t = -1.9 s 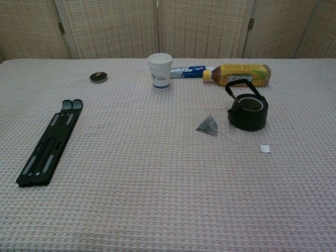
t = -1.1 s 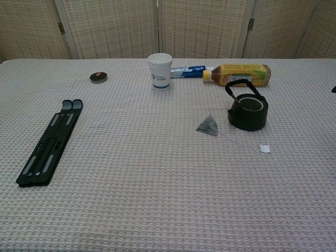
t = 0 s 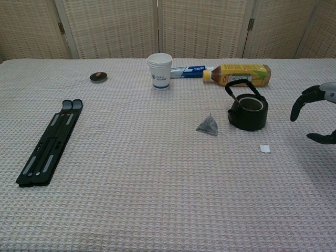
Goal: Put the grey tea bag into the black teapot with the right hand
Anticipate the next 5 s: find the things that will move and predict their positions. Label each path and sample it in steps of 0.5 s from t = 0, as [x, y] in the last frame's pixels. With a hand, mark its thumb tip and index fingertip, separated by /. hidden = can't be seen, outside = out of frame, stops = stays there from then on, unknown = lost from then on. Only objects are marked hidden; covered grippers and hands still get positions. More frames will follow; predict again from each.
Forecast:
right robot hand: [307, 135]/[292, 120] [293, 141]/[281, 129] [278, 148]/[269, 135] [276, 151]/[269, 140] [273, 152]/[267, 141] [271, 153]/[265, 143] [266, 154]/[261, 144] [264, 152]/[260, 144] [265, 152]/[262, 145] stops

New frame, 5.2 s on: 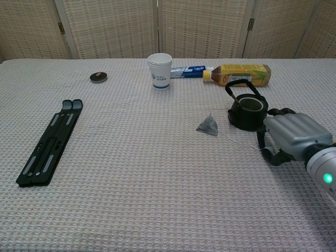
grey tea bag: [208, 126] [208, 126] [207, 122] [231, 116] [250, 94] [250, 86] [240, 90] [256, 101] [256, 101] [254, 99] [253, 100]
right robot hand: [264, 150]/[262, 148] [262, 143]/[261, 141] [266, 117]/[264, 113] [261, 63]/[259, 62] [262, 20]/[260, 21] [271, 17]/[269, 18] [272, 32]/[270, 32] [273, 37]/[271, 37] [269, 43]/[267, 42] [259, 45]/[256, 44] [250, 55]/[248, 54]

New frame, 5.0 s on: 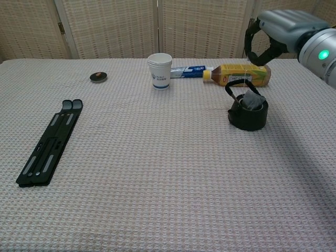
grey tea bag: [253, 100] [251, 102] [251, 102] [251, 102] [251, 102] [251, 102] [250, 104] [248, 106] stops
right robot hand: [250, 55]/[248, 54] [267, 64]/[250, 25] [311, 63]/[276, 50] [311, 97]/[276, 91] [292, 105]/[261, 100] [279, 107]/[251, 102] [276, 109]/[249, 104] [278, 111]/[251, 106] [286, 100]/[257, 93] [297, 97]/[265, 69] outside

